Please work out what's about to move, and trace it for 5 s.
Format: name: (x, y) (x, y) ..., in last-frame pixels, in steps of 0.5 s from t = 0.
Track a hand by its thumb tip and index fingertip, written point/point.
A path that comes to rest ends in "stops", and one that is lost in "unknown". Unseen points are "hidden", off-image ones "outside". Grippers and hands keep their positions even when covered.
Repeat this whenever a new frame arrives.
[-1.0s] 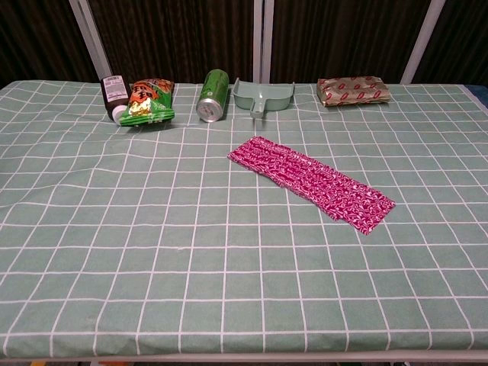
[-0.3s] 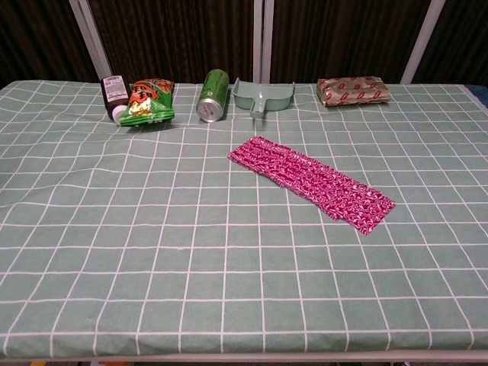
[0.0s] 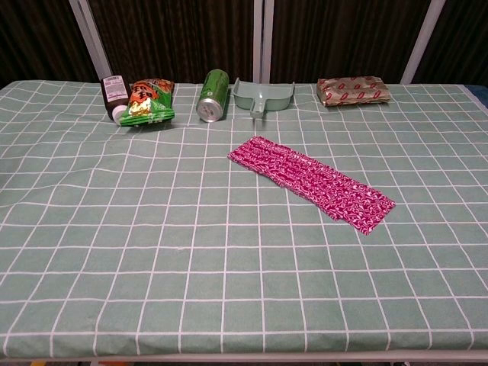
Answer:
pink patterned playing card: (369, 211) (369, 211) (369, 211) (369, 211) (378, 209) (403, 208) (442, 210) (465, 212) (470, 213) stops
right robot hand: outside (486, 183)/(447, 155) (451, 213)/(388, 182) (427, 229)/(363, 199) (428, 236)/(363, 206) (455, 236)/(390, 206) (480, 237)/(428, 207) (486, 229)/(448, 197) (474, 205)/(409, 174) (425, 205)/(364, 181) (411, 211)/(355, 191)

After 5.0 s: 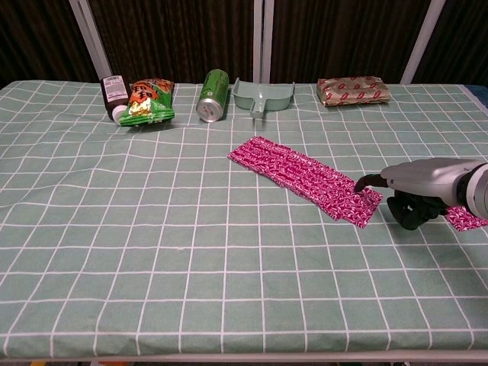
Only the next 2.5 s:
pink patterned playing card: (359, 206) (357, 217) (349, 237) (339, 254) (336, 262) (335, 264)
right robot hand: (411, 211)/(355, 191) (411, 226)/(352, 201) (408, 246)/(345, 218) (399, 263)/(333, 234) (394, 275)/(327, 247) (409, 235)/(339, 204)

